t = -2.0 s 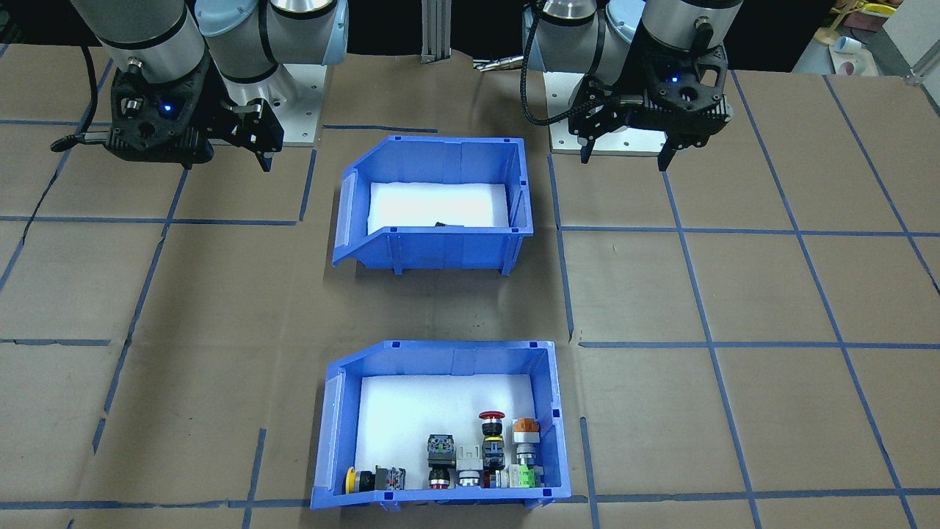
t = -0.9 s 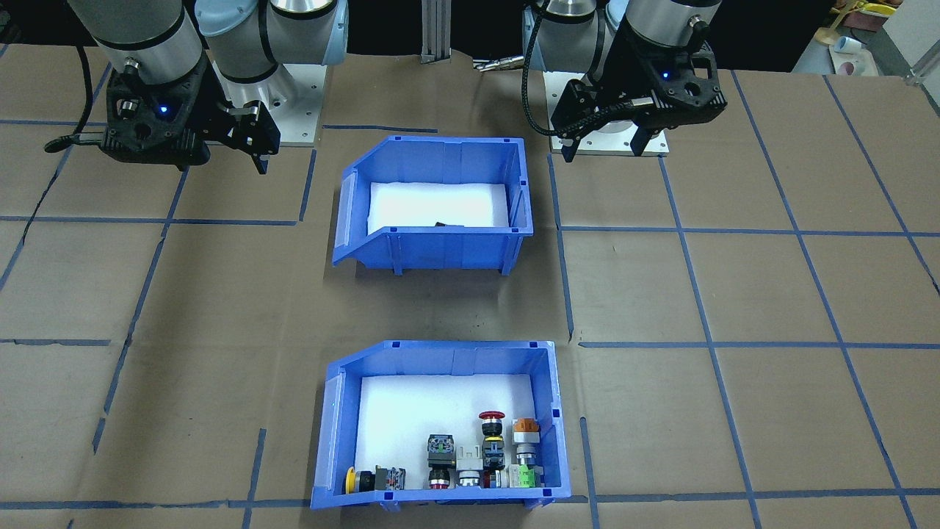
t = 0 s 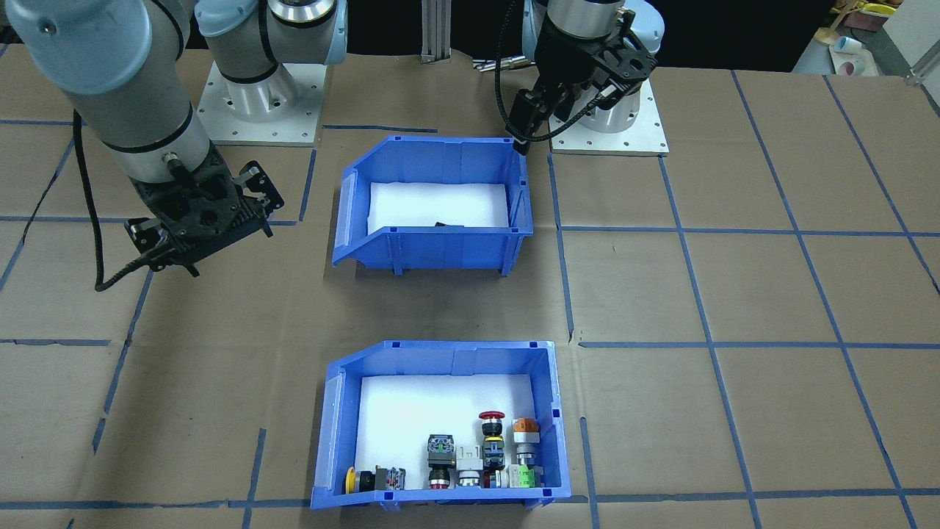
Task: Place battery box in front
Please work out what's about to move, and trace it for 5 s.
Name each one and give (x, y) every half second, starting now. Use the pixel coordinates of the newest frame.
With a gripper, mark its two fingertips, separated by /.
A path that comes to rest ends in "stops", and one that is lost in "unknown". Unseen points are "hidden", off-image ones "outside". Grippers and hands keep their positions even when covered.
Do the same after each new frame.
blue bin with black batteries: (435, 206) (435, 206) (435, 206) (435, 206) (435, 206) (435, 206) (435, 207) (446, 212) (480, 229) (514, 245) (504, 301)
blue bin with push buttons: (442, 425) (442, 425) (442, 425) (442, 425) (442, 425) (442, 427) (441, 433) (410, 440) (313, 448) (215, 455) (190, 404)
left gripper: (195, 275)/(270, 235) (276, 349)/(322, 303) (359, 404)/(380, 351) (441, 403)/(448, 344) (464, 403)/(469, 347) (477, 400)/(480, 352) (473, 394)/(475, 364) (437, 392)/(440, 375) (334, 401)/(339, 383) (231, 410)/(239, 392) (198, 356)/(204, 340)
right gripper: (520, 153)/(567, 125) (494, 148)/(523, 117) (472, 145)/(487, 112) (466, 151)/(473, 116) (467, 161)/(471, 126) (467, 167)/(469, 136) (465, 166)/(467, 146) (472, 170)/(473, 158) (495, 185)/(498, 173) (518, 201)/(523, 188) (518, 254)/(522, 240)

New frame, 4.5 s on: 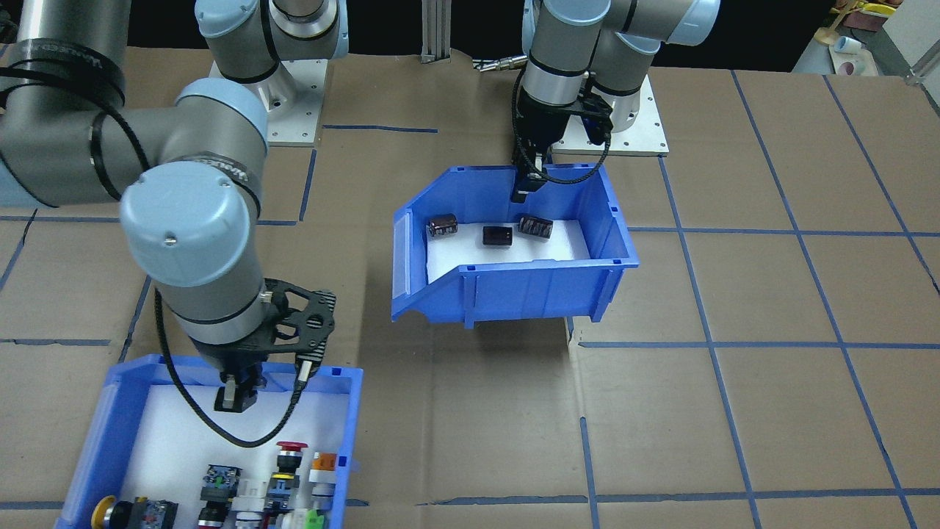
blue bin with black batteries: (514, 245) (504, 302) (494, 358) (482, 409) (450, 417) (419, 426) (418, 430) (427, 433) stops
blue bin with push buttons: (214, 456) (190, 404) (166, 352) (145, 303) (158, 280) (172, 257) (185, 242) (200, 230) (256, 218) (297, 220) (335, 224)
left gripper: (231, 410)/(238, 392) (197, 355)/(204, 340) (164, 301)/(169, 287) (135, 249)/(140, 237) (154, 226)/(158, 215) (173, 202)/(176, 192) (189, 188)/(192, 178) (204, 176)/(207, 166) (271, 166)/(273, 156) (313, 169)/(314, 159) (350, 174)/(350, 164)
right gripper: (519, 201)/(523, 188) (518, 254)/(522, 240) (517, 308)/(522, 292) (514, 356)/(518, 340) (483, 366)/(486, 350) (452, 375)/(454, 359) (456, 384)/(458, 364) (471, 391)/(472, 366) (498, 353)/(509, 309) (538, 289)/(571, 252) (579, 221)/(638, 194)

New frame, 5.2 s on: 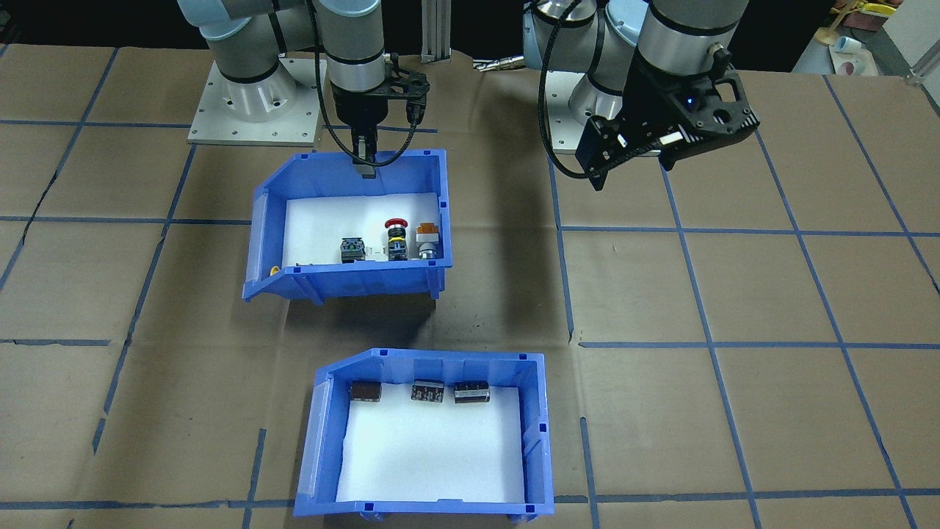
blue bin with push buttons: (352, 226) (374, 231) (384, 234) stops
left gripper: (367, 176)/(367, 166) (391, 183)/(391, 172) (406, 194)/(406, 171) (380, 200)/(388, 166) (339, 201)/(359, 161) (271, 219)/(308, 182) (232, 220)/(285, 198) (193, 221)/(261, 215) (161, 221)/(242, 228) (170, 212)/(251, 220) (178, 204)/(259, 211)
right gripper: (598, 190)/(668, 168) (581, 149)/(656, 152) (575, 130)/(653, 145) (578, 134)/(657, 149) (581, 141)/(659, 155) (583, 135)/(662, 148) stops

